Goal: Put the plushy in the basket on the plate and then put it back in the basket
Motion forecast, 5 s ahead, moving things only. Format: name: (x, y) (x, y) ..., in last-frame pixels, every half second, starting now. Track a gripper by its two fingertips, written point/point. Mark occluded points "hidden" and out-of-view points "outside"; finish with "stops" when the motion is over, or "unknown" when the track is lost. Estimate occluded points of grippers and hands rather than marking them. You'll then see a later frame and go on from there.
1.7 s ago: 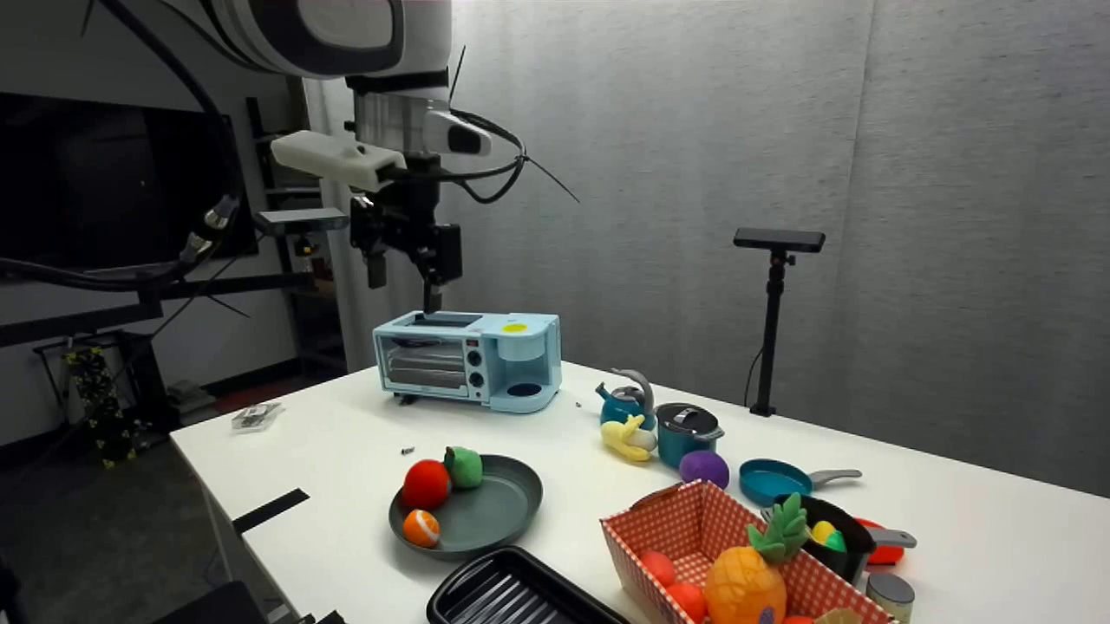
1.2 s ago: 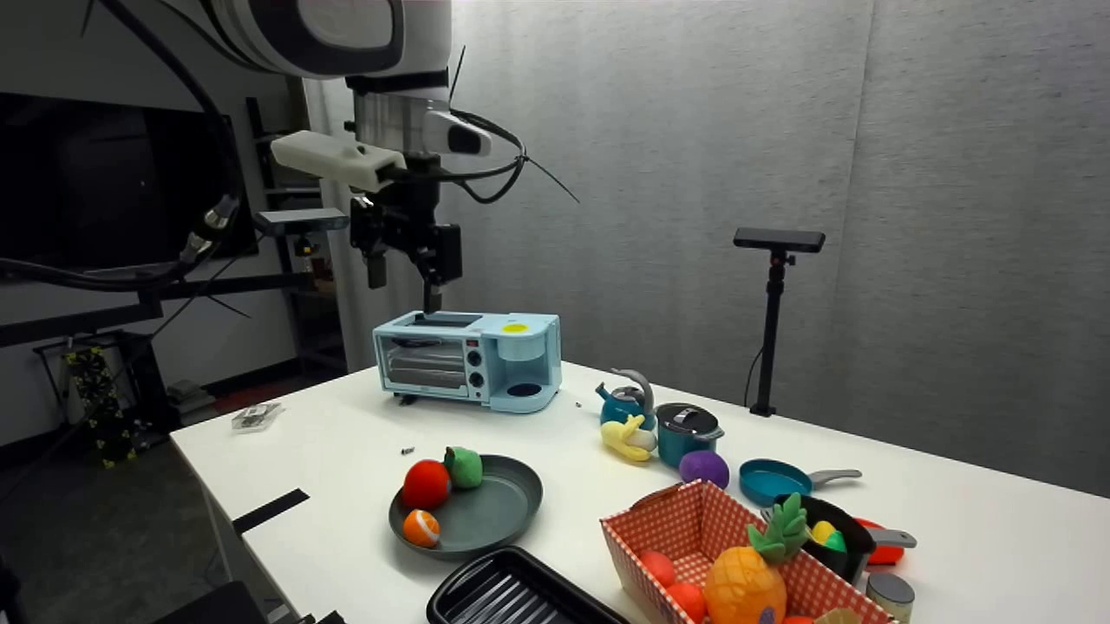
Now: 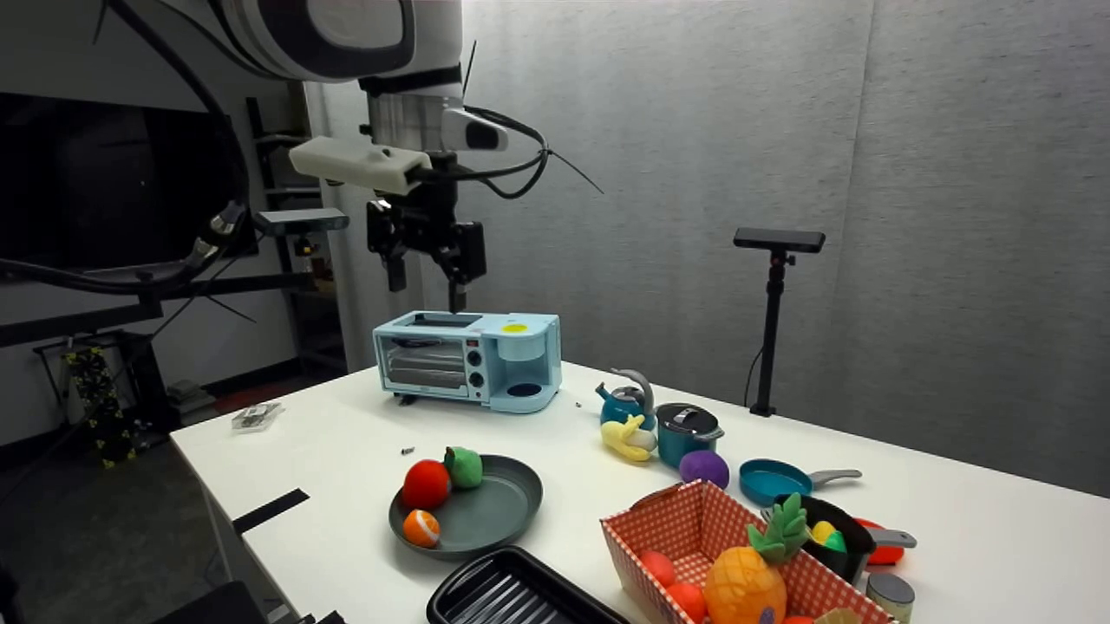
gripper: (454, 309)/(400, 290) (516, 315)/(453, 302) (595, 312)/(525, 299) (723, 331)/(640, 315) (813, 393)/(722, 372) (843, 437)/(752, 413) (831, 479)/(744, 453) (821, 505)/(737, 478) (810, 531)/(728, 505) (804, 557)/(724, 531) (798, 578)/(723, 551)

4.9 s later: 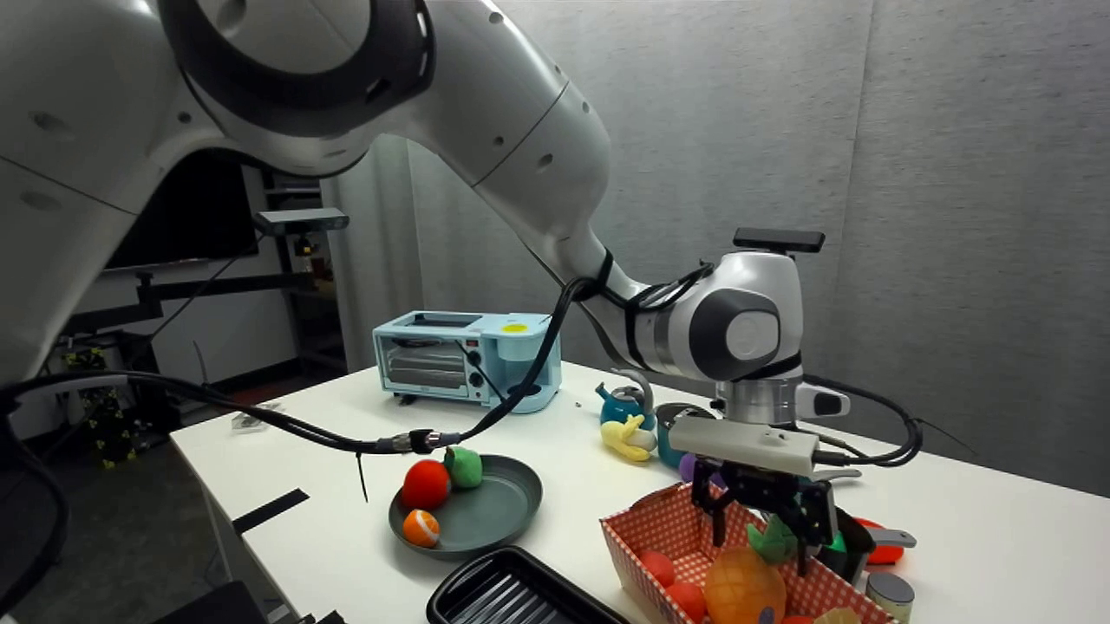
pineapple plush toy: (751, 575) (756, 580) (761, 560) (741, 507) (675, 499) (641, 474) (608, 449) (572, 438) (516, 460) (494, 479) (492, 486)
red checkered basket: (735, 577) (735, 577) (735, 577) (735, 577) (735, 577) (708, 568) (680, 559) stops
gripper: (799, 573)/(722, 546) (793, 580)/(739, 560) (788, 549)/(770, 543) (766, 491)/(750, 487) (692, 480)/(678, 478) (637, 466)/(623, 466) (613, 433)/(600, 433) (577, 421)/(564, 422) (517, 445)/(504, 447) (497, 460)/(484, 462) (494, 460)/(481, 463)

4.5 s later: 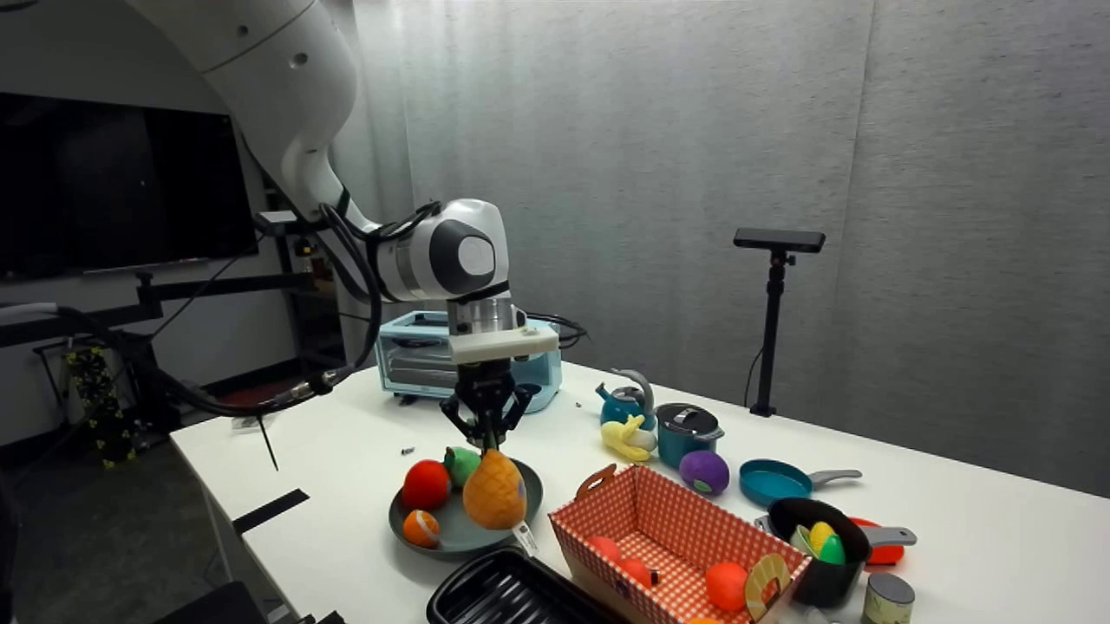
pineapple plush toy: (494, 478) (492, 486) (491, 493) (488, 500) (485, 503) stops
gripper: (498, 459)/(485, 462) (494, 459)/(482, 463) (491, 472)/(480, 475) (495, 481)/(475, 486) (512, 480)/(467, 493) (516, 478)/(464, 493) (511, 455)/(461, 470) (507, 435)/(458, 452) (519, 436)/(470, 452) (535, 465)/(483, 480) (520, 490)/(468, 506)

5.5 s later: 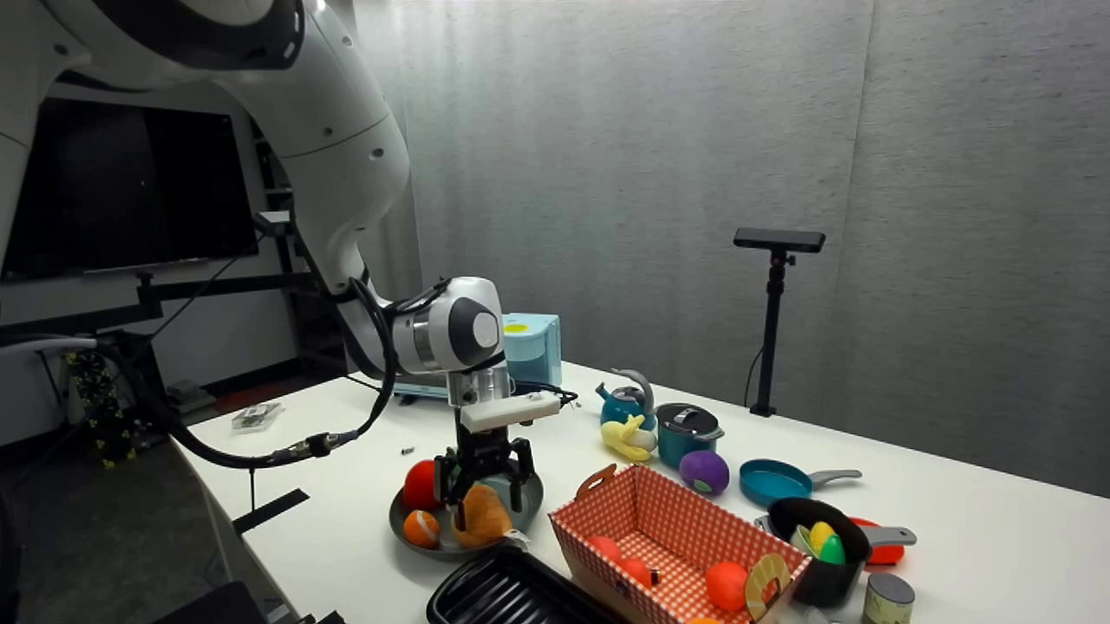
pineapple plush toy: (477, 508) (479, 510) (477, 511) (475, 510) (475, 510) (482, 486) (503, 436) (538, 383) (593, 360) (651, 355) (689, 419)
gripper: (515, 510)/(463, 527) (516, 523)/(467, 540) (513, 518)/(461, 536) (502, 499)/(452, 518) (494, 505)/(462, 517) (494, 487)/(478, 493) (509, 429)/(494, 434) (546, 375)/(528, 379) (601, 356)/(581, 359) (662, 352)/(640, 353) (717, 354)/(664, 356)

